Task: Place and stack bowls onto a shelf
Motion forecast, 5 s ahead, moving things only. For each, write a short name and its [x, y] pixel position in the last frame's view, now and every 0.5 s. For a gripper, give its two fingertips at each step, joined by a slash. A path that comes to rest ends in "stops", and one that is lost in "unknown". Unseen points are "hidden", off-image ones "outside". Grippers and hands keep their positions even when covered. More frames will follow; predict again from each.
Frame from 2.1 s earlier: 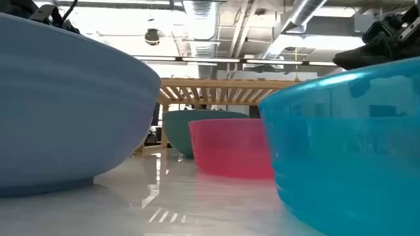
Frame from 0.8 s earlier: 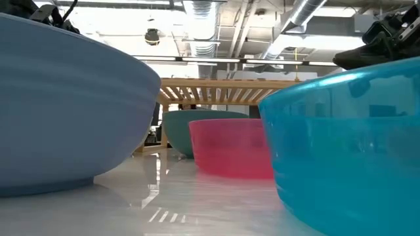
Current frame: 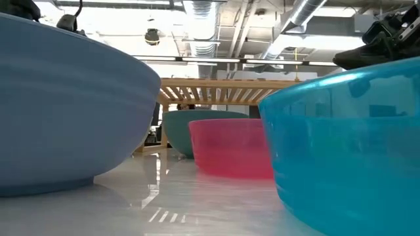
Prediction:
pink translucent bowl: [238, 148] [238, 148] [238, 148] [238, 148] [238, 148] [238, 148] [238, 148] [238, 148] [241, 148] [258, 148] [270, 148]
robot's left gripper: [118, 83]/[119, 61] [118, 83]/[119, 57] [119, 60]/[117, 31] outside outside [185, 26]/outside [220, 78]/[180, 73] [240, 97]/[199, 101] [237, 123]/[192, 135] [235, 125]/[204, 132] [246, 140]/[236, 143]

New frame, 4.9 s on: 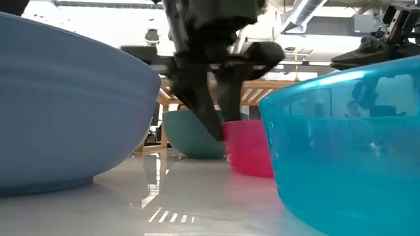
pink translucent bowl: [269, 148] [270, 139] [259, 101] [254, 43] [257, 38] [252, 46] [241, 55] [249, 80] [249, 81] [249, 86] [249, 87]
robot's left gripper: [237, 140]/[225, 143] [243, 141]/[243, 142] [235, 84]/[235, 84] [252, 16]/[252, 16] [248, 43]/[248, 43] [263, 28]/[263, 28] [247, 45]/[247, 45] [253, 72]/[253, 72] [254, 74]/[254, 74] [261, 66]/[265, 65] [227, 14]/[232, 11]
robot's right gripper: [331, 65]/[330, 69] [331, 66]/[330, 70] [331, 66]/[330, 70] [331, 66]/[330, 70] [330, 61]/[329, 66] outside outside outside outside outside [307, 2]/[307, 6]

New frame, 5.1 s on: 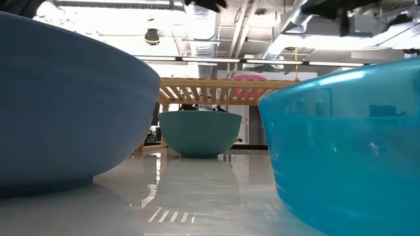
pink translucent bowl: [249, 87] [249, 87] [249, 87] [249, 87] [251, 86] [253, 86] [260, 88] stops
robot's left gripper: [220, 13]/[226, 10] [203, 18]/[209, 14] [204, 17]/[210, 14] [204, 17]/[210, 13] [204, 17]/[210, 13] [204, 17]/[210, 13] [204, 17]/[210, 13] [219, 14]/[223, 5] [298, 48]/[295, 46] [314, 122]/[306, 125] [304, 145]/[303, 145]
robot's right gripper: [299, 10]/[300, 13] [260, 39]/[261, 40] [256, 75]/[256, 75] [266, 76]/[266, 76] [257, 81]/[257, 81] [264, 85]/[264, 85] [267, 83]/[268, 83] [299, 15]/[301, 16] outside outside outside

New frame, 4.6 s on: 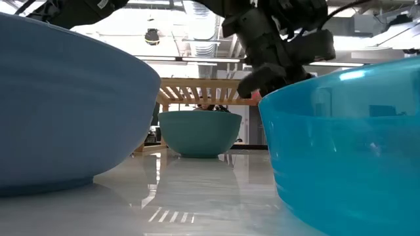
lime green translucent bowl: hidden hidden hidden [278, 35] [262, 46] [259, 59] [255, 69] [253, 73] [256, 75] [258, 78] [259, 83]
robot's left gripper: [312, 136]/[305, 140] [304, 144]/[304, 144] [308, 64]/[308, 64] [272, 23]/[272, 23] [268, 39]/[268, 39] [263, 44]/[263, 44] [258, 65]/[258, 65] [260, 70]/[260, 70] [260, 72]/[260, 72] [259, 71]/[260, 72] [260, 52]/[263, 53]

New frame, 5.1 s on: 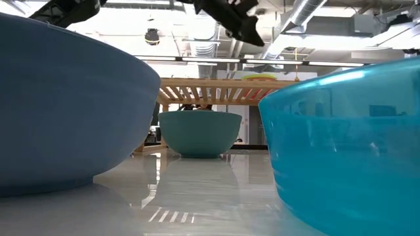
orange bowl: hidden hidden hidden hidden hidden hidden hidden hidden [335, 3] [268, 39] [255, 53]
robot's left gripper: [261, 45]/[263, 46] [280, 60]/[280, 60] [301, 26]/[302, 24] [345, 24]/[335, 26] [401, 13]/[388, 22] outside outside outside outside [276, 34]/[276, 34] [264, 48]/[264, 48]

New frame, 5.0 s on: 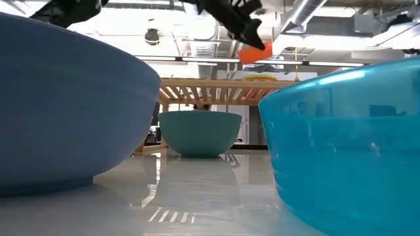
orange bowl: [255, 53] [259, 74] [259, 77] [259, 80] [259, 81] [259, 81] [259, 81] [259, 81] [259, 81] [259, 81] hidden
robot's left gripper: [264, 48]/[264, 48] [268, 70]/[268, 70] [267, 74]/[267, 74] [266, 74]/[268, 75] [264, 47]/[268, 48] outside outside outside outside outside outside

